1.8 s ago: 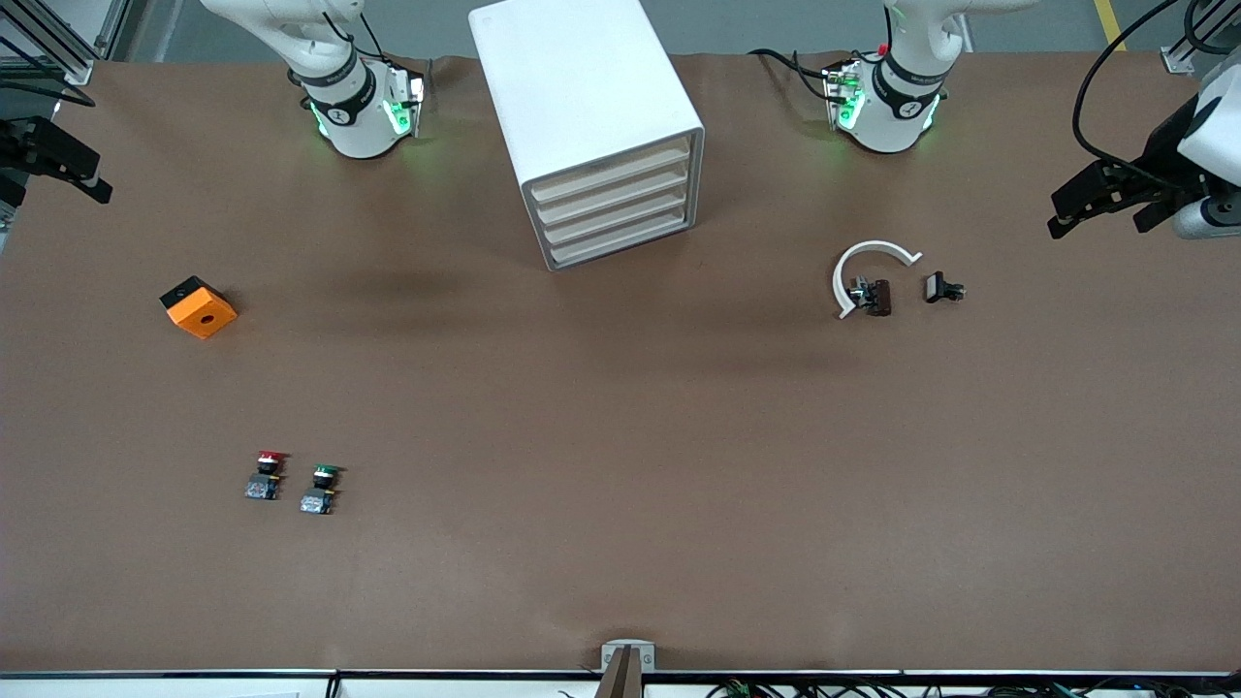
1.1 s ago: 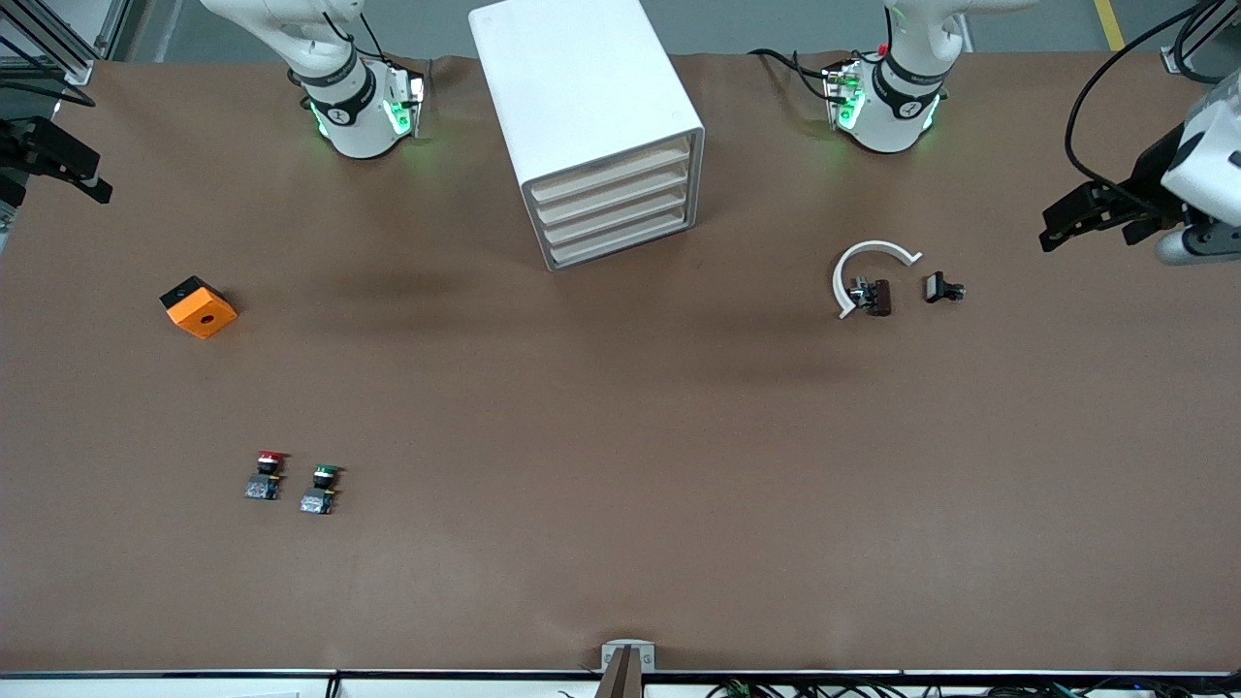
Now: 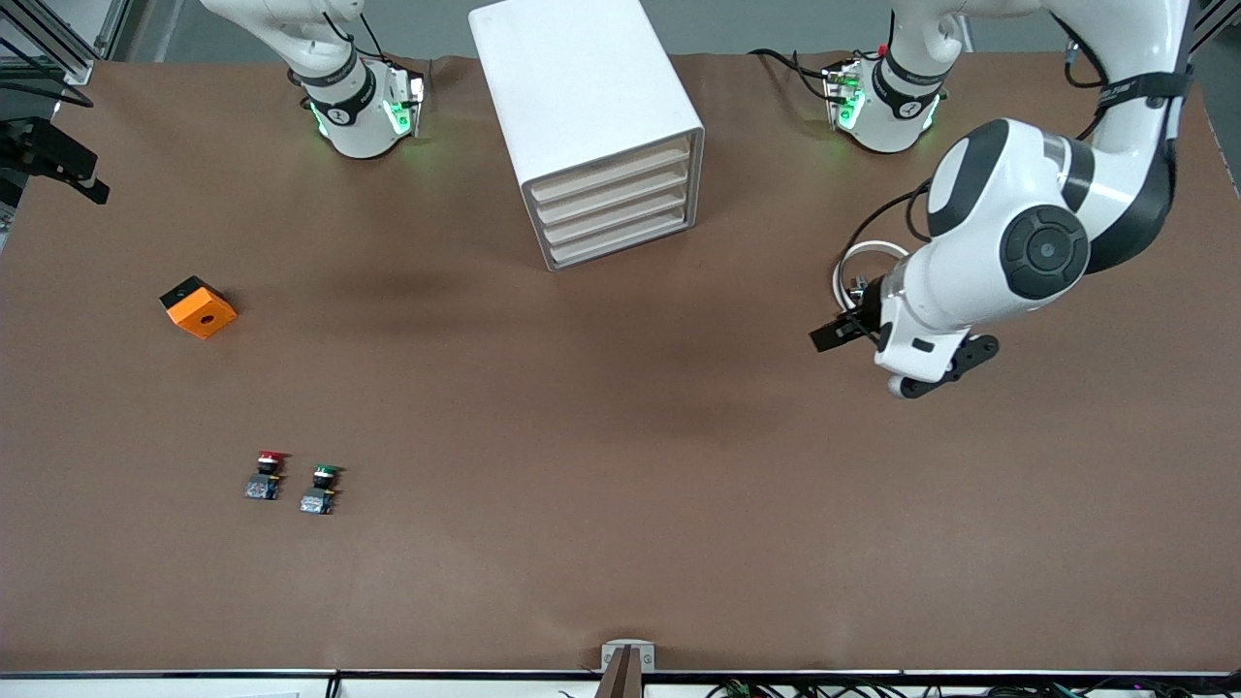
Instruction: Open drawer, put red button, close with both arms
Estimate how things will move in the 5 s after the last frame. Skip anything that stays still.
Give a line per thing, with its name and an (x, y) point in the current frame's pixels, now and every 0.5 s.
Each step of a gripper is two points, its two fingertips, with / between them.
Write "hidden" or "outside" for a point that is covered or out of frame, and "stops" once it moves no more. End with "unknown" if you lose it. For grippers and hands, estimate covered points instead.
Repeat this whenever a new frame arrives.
white cabinet drawer: (595, 147) (595, 147) (595, 147) (595, 147) (595, 147) (595, 147) (595, 147) (602, 164) (621, 204) (627, 220) (634, 237)
robot's left gripper: (823, 337)/(878, 309) (742, 340)/(778, 293) (712, 301)/(732, 254) (691, 260)/(704, 221) (671, 220)/(679, 195) (671, 208)/(675, 189) (656, 171)/(658, 155) (661, 170)/(661, 167) (688, 225)/(689, 221) (704, 258)/(706, 251) (704, 288)/(721, 251)
robot's right gripper: (22, 199)/(104, 198) (18, 198)/(100, 197) (13, 198)/(96, 197) (30, 226)/(108, 226) (58, 283)/(129, 285) (81, 333)/(147, 339) (158, 424)/(215, 430) (214, 463)/(263, 470) (223, 481)/(274, 486) (228, 483)/(278, 489) (238, 485)/(274, 489)

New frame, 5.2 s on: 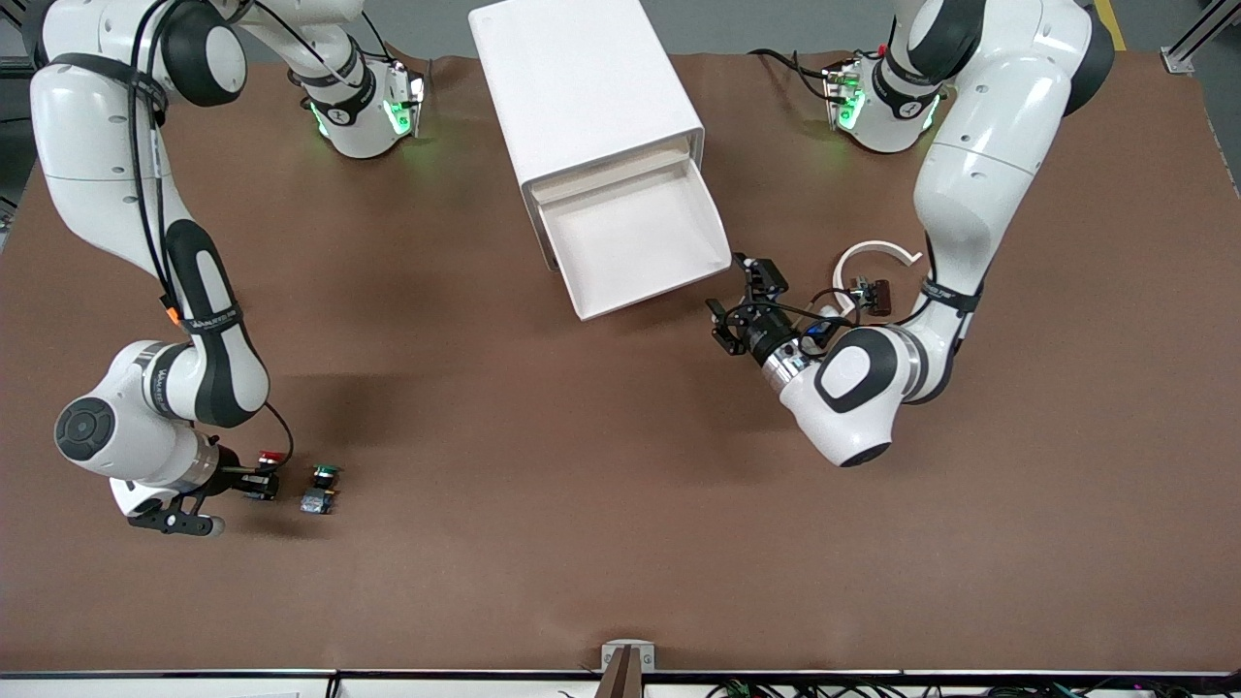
red push button: (266, 475) (292, 456) (384, 391) (518, 298) (597, 251) (630, 241) (643, 237) (641, 241) (626, 249) (625, 245) (618, 234)
robot's left gripper: (711, 298)/(736, 256) (739, 332)/(780, 289) (739, 391)/(781, 354) (747, 420)/(790, 386) (740, 424)/(788, 393) (708, 393)/(758, 367) (676, 376)/(727, 354) (662, 359)/(713, 340) (653, 350)/(705, 333) (636, 323)/(687, 308) (616, 296)/(668, 286)
robot's right gripper: (248, 487)/(269, 490) (261, 475)/(283, 482) (355, 391)/(377, 403) (504, 293)/(523, 310) (582, 247)/(599, 264) (613, 237)/(629, 253) (616, 240)/(631, 256) (613, 244)/(629, 260) (601, 238)/(640, 274) (520, 224)/(577, 254) (354, 257)/(425, 272)

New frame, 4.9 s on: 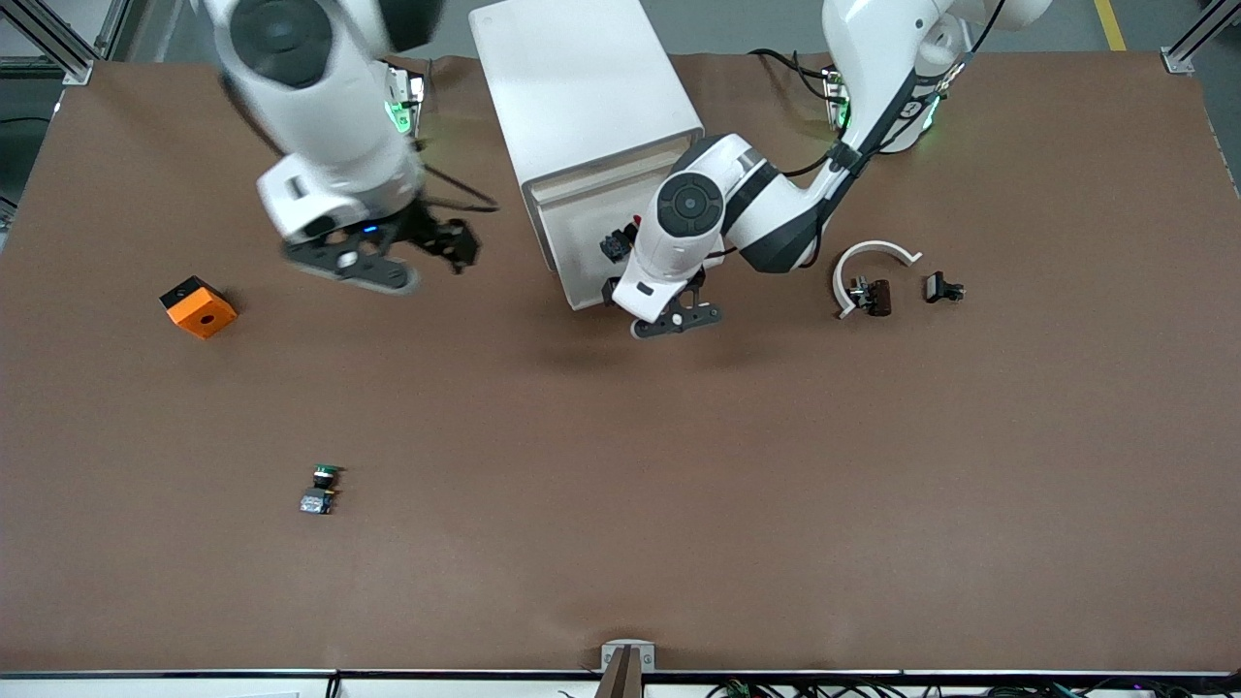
red push button: (620, 239) (605, 211) hidden hidden hidden hidden hidden hidden hidden hidden hidden
white cabinet drawer: (628, 227) (612, 192) (597, 153) stops
robot's left gripper: (620, 301)/(671, 290) (601, 269)/(652, 262) (587, 230)/(638, 227) (584, 221)/(634, 214) (584, 222)/(634, 211) (626, 287)/(674, 268) (701, 347)/(750, 326) (775, 326)/(832, 314) (924, 288)/(986, 283) (989, 274)/(1054, 265) (1039, 268)/(1109, 263)
robot's right gripper: (380, 251)/(450, 268) (222, 289)/(296, 294) (110, 292)/(184, 291) (104, 291)/(177, 291) (73, 291)/(147, 288) (60, 290)/(134, 288) (22, 281)/(100, 282) (3, 260)/(83, 262) outside/(78, 220) (16, 199)/(98, 198) (18, 192)/(99, 191)

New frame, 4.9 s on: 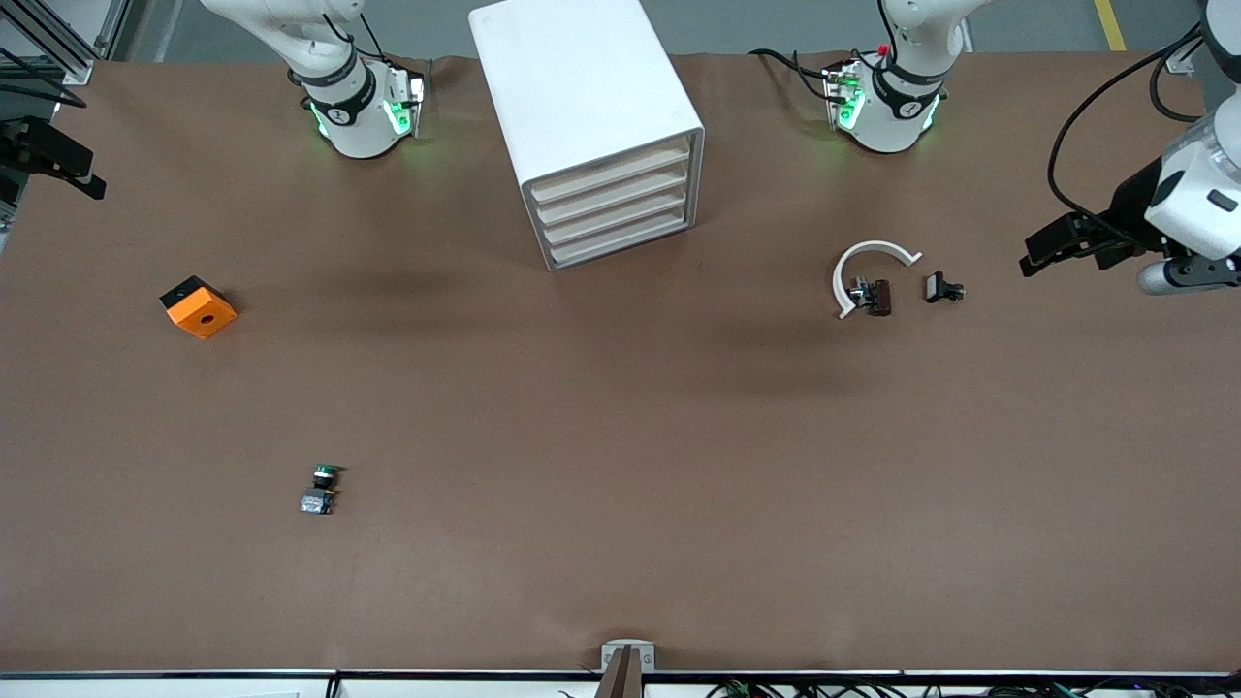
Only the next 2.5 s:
robot's left gripper: (1025, 270)/(1094, 264) (1073, 259)/(1147, 256) (1067, 255)/(1140, 256) (1066, 256)/(1140, 257) (1073, 255)/(1150, 256) (1071, 256)/(1150, 252)

